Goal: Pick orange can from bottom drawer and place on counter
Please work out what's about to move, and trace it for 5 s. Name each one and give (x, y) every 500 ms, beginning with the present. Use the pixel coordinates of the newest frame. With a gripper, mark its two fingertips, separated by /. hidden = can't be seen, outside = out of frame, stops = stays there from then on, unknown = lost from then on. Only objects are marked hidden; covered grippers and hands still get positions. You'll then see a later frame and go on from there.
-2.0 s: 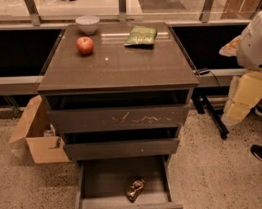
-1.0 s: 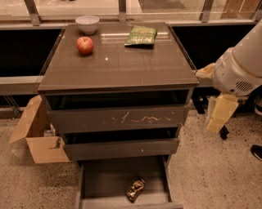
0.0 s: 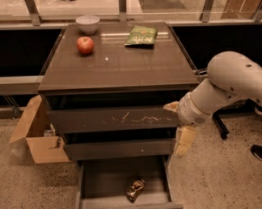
robot gripper: (164, 107)/(177, 157) (160, 112)/(175, 161) (156, 117)/(172, 165) (152, 131)/(168, 181) (149, 144)/(165, 191) (146, 152)/(162, 197) (144, 157)/(160, 200) (141, 160)/(157, 201) (138, 163)/(153, 202) (134, 166)/(149, 202) (131, 168)/(146, 203)

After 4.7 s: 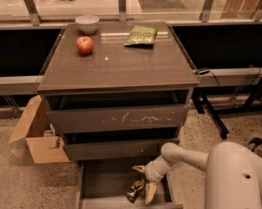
robot gripper: (132, 167)/(147, 203) (131, 169)/(145, 203) (131, 170)/(145, 204) (133, 170)/(145, 204) (134, 171)/(146, 204) (134, 170)/(146, 203) (134, 167)/(146, 200) (132, 168)/(144, 200) (130, 173)/(139, 197) (130, 179)/(135, 193) (131, 180)/(135, 192)

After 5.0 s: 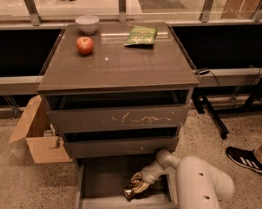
crushed orange can: (134, 189) (138, 191) (139, 190) (139, 188) (138, 186) (136, 182) (136, 181) (137, 178) (139, 171) (139, 165) (141, 156)
robot gripper: (131, 180)/(135, 192) (136, 182)/(140, 195) (137, 181)/(142, 195) (137, 179)/(141, 194) (137, 176)/(141, 192) (134, 172)/(139, 188) (134, 170)/(138, 187) (135, 167)/(140, 185) (138, 159)/(143, 179) (138, 151)/(143, 173) (140, 142)/(145, 165)

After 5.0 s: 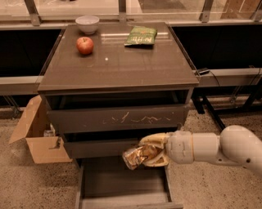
crushed orange can: (141, 156) (145, 126) (147, 109) (151, 94) (158, 66) (161, 58) (163, 54) (157, 47) (153, 42) stops
robot gripper: (140, 142)/(145, 165) (143, 110)/(148, 136) (146, 93)/(151, 120) (151, 78)/(155, 105) (159, 53)/(161, 78) (163, 47)/(163, 70) (165, 43)/(165, 65) (160, 36)/(158, 58) (156, 31)/(152, 51) (155, 29)/(149, 48) (156, 31)/(150, 47)

